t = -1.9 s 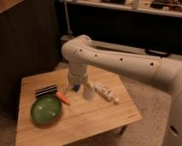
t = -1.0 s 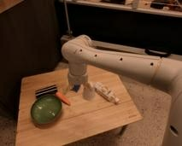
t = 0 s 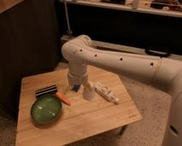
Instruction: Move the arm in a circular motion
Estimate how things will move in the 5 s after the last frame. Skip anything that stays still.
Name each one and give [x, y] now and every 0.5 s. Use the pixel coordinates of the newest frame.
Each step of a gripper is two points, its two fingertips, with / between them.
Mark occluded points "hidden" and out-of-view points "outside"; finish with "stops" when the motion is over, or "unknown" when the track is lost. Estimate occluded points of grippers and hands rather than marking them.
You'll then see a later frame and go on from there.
robot gripper: [64, 94]/[92, 90] [63, 94]/[90, 90] [59, 84]/[84, 81] [56, 73]/[79, 70] [55, 65]/[77, 62] [63, 65]/[85, 64] [72, 66]/[93, 66] [79, 66]/[101, 67] [91, 70]/[114, 72] [106, 74]/[131, 78] [129, 83]/[157, 93]

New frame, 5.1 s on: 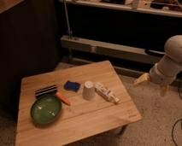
robot gripper: [134, 85]/[162, 96] [136, 92]/[166, 104] [106, 95]/[135, 100] [76, 95]/[107, 95] [51, 89]/[82, 86] [41, 74]/[70, 71] [62, 66]/[86, 65] [84, 68]/[108, 70] [95, 77]/[121, 80] [82, 91]/[111, 96] [62, 97]/[94, 99]

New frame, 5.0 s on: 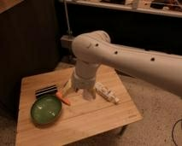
robot gripper: [62, 97]/[94, 99] [34, 87]/[66, 84] [43, 76]/[71, 74] [64, 68]/[89, 66] [86, 66]/[110, 66] [98, 67]/[122, 70] [103, 77]/[129, 81] [101, 95]/[132, 102] [82, 105]/[116, 110] [66, 103]/[99, 104] [51, 92]/[82, 89]

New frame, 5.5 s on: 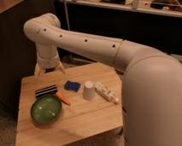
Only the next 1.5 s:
robot gripper: [36, 81]/[65, 74] [52, 76]/[79, 72] [68, 70]/[93, 69] [81, 66]/[104, 67]

